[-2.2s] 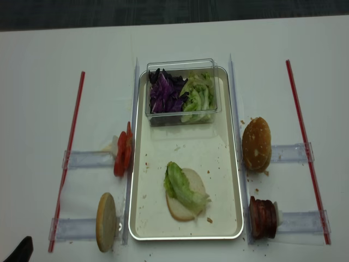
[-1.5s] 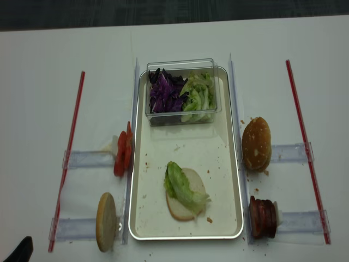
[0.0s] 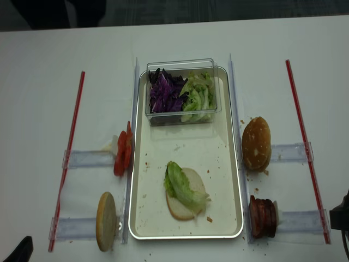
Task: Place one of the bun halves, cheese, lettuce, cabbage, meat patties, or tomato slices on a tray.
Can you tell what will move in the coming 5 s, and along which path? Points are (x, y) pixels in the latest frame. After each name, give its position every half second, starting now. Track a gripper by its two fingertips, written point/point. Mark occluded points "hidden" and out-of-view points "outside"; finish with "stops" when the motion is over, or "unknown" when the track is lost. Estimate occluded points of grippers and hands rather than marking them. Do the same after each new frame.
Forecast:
right gripper: outside (336, 236)/(348, 235) (334, 236)/(348, 235) (332, 236)/(348, 235) (330, 224)/(348, 224) (325, 213)/(347, 213) (318, 208)/(342, 209) (309, 204)/(333, 206) (280, 202)/(303, 205) (256, 207)/(276, 209) (247, 214)/(266, 214)

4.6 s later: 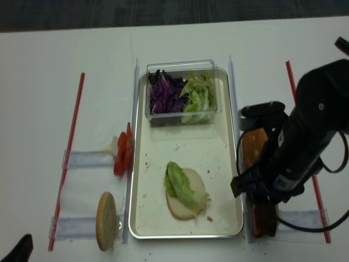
round pink meat slice: (255, 217) (255, 217) (255, 217) (256, 218) (256, 219) (257, 220) (253, 211) (245, 202) (234, 193) (217, 185) (200, 179)
right gripper: (251, 208)/(272, 211) (246, 215)/(264, 215) (249, 217)/(262, 217) (253, 217)/(259, 217) (255, 216)/(259, 217) (256, 215)/(260, 216) (254, 205)/(258, 206) (247, 197)/(251, 198) (235, 188)/(239, 189) (219, 179)/(222, 180) (202, 173)/(206, 174)

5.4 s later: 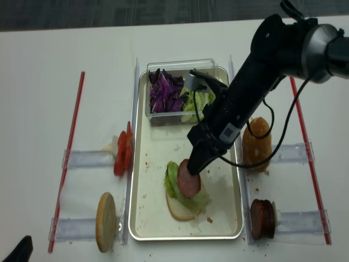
round pink meat slice: (189, 179) (184, 184) (183, 191) (184, 193) stops
right gripper: (191, 173)/(195, 174) (187, 178)/(190, 179) (186, 185)/(190, 186) (187, 187)/(191, 188) (184, 186)/(194, 186) (180, 184)/(197, 183) (184, 172)/(204, 171) (191, 165)/(212, 164) (194, 151)/(217, 150) (200, 135)/(223, 132) (212, 128)/(236, 122)

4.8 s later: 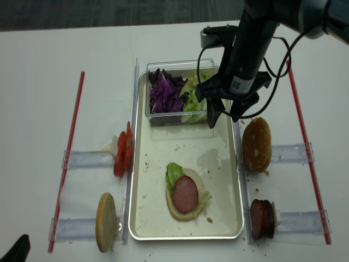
right gripper: (211, 128)/(234, 122) (215, 126)/(240, 121) (230, 117)/(253, 113) (254, 105)/(277, 102) (271, 101)/(294, 99) (287, 97)/(311, 96) (300, 121)/(327, 119) (315, 168)/(342, 167) (321, 201)/(348, 200) (323, 231)/(348, 230) (326, 241)/(348, 240)

